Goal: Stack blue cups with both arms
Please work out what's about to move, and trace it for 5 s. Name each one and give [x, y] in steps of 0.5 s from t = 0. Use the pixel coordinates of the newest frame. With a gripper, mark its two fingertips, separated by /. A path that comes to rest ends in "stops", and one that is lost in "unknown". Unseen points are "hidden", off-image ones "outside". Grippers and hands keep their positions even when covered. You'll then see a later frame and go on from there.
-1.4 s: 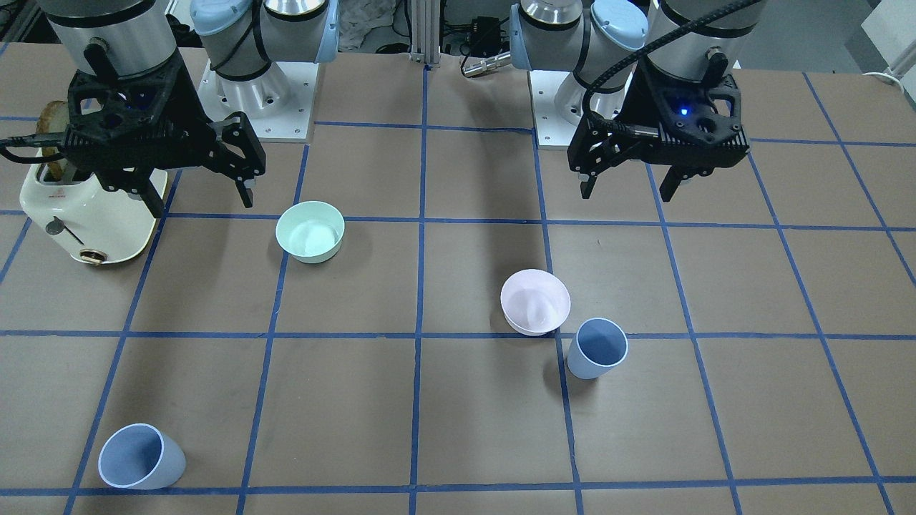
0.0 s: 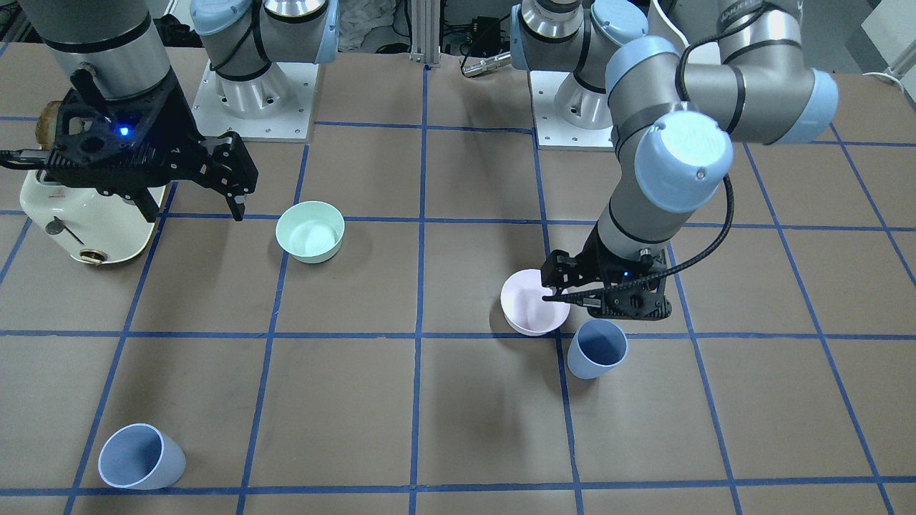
blue cup: [597, 349] [597, 349] [597, 349] [566, 361] [499, 385] [432, 410] [426, 413] stops
blue cup: [142, 456] [142, 456] [142, 456] [142, 456] [142, 456] [142, 456] [144, 455] [146, 454] [148, 452] [213, 427] [305, 394]
robot's left gripper: [617, 292]/[559, 290] [603, 340]/[556, 339] [581, 351]/[572, 350] [548, 360]/[544, 360] [459, 373]/[455, 373] [402, 409]/[399, 409] [420, 411]/[404, 413] [454, 383]/[395, 386] [528, 283]/[457, 279] [574, 190]/[502, 183] [599, 209]/[529, 202]
robot's right gripper: [241, 216]/[162, 218] [232, 218]/[153, 218] [231, 218]/[152, 218] [226, 226]/[147, 226] [139, 325]/[58, 326] [104, 436]/[26, 440] [129, 469]/[57, 474] [142, 456]/[93, 460] [127, 457]/[122, 458] [161, 443]/[158, 443] [284, 386]/[280, 386]

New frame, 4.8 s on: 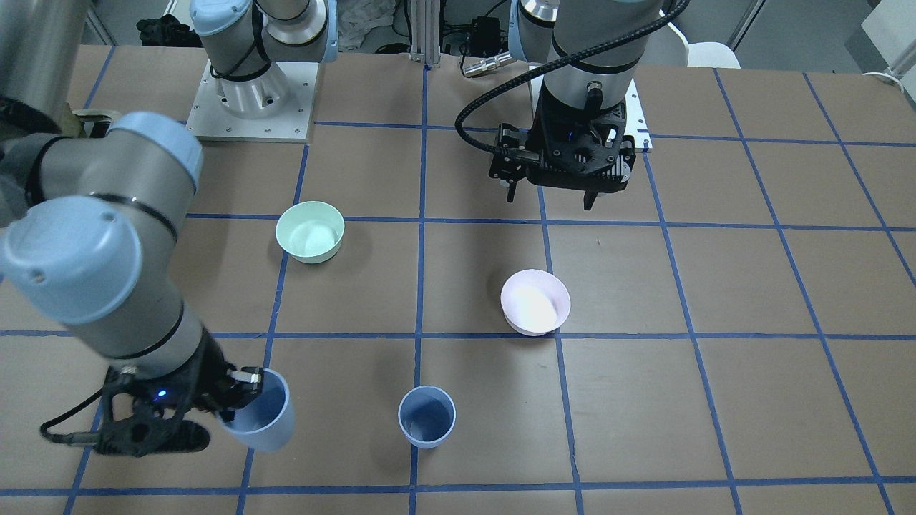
blue cup: [259, 409] [372, 371] [399, 376] [414, 387] [429, 398] [431, 402] stops
robot's left gripper: [584, 205]/[515, 198] [618, 212]/[548, 205] [624, 209]/[554, 204] stops
robot's right gripper: [229, 414]/[225, 414] [345, 362]/[342, 362] [388, 368]/[385, 368] [404, 382]/[400, 381] [403, 392]/[400, 391] [405, 401]/[397, 400] [394, 421]/[335, 414] [289, 377]/[210, 378] [257, 262]/[179, 263] [277, 224]/[201, 230] [279, 212]/[202, 221]

